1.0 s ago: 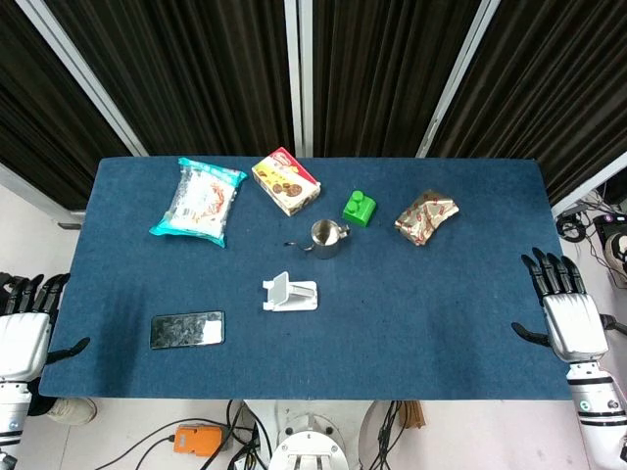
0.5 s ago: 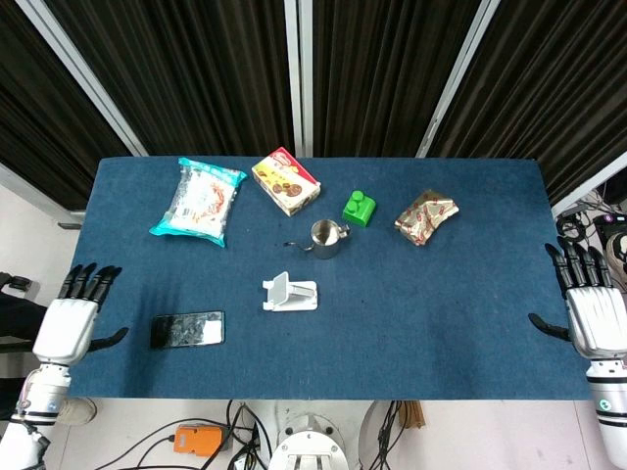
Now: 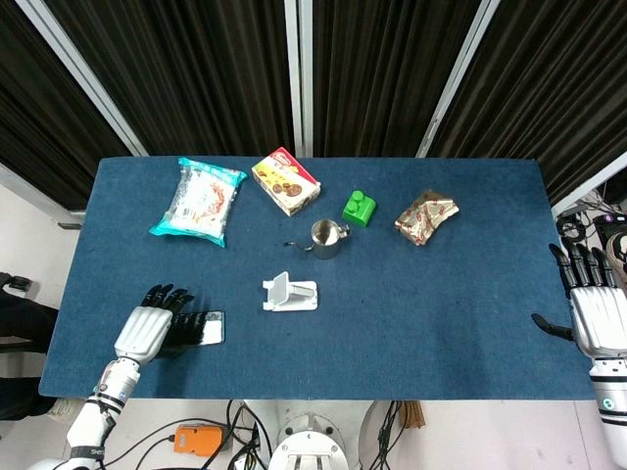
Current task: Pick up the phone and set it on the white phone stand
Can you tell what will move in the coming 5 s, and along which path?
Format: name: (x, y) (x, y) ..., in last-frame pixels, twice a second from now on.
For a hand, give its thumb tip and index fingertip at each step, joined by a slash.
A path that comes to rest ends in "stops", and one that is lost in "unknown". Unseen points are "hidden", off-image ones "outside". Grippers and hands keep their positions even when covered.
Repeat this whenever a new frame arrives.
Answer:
black smartphone: (187, 330) (187, 330) (188, 328) (189, 324) (194, 315) (206, 295) (237, 281) (271, 279) (280, 280) (280, 283) (282, 285)
left robot hand: (186, 345)/(193, 297) (192, 350)/(200, 305) (198, 349)/(202, 305) (202, 344)/(206, 303) (203, 334)/(208, 295) (214, 315)/(218, 273) (247, 300)/(248, 258) (280, 296)/(281, 255) (290, 296)/(289, 255) (292, 299)/(290, 259) (294, 300)/(292, 248)

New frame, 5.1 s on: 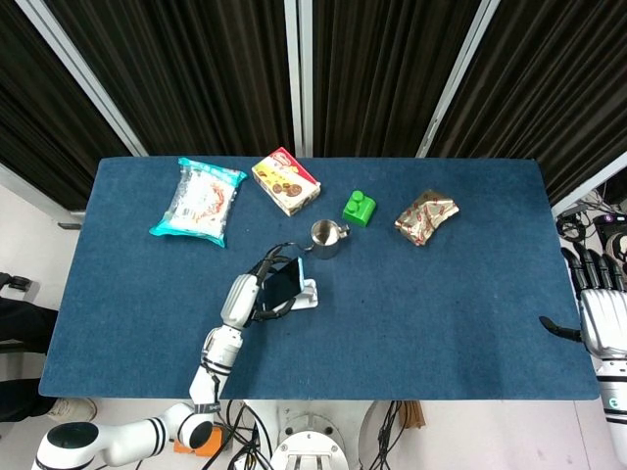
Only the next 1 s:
left robot hand: (294, 300)/(292, 245) (293, 305)/(288, 248) (270, 312)/(270, 253)

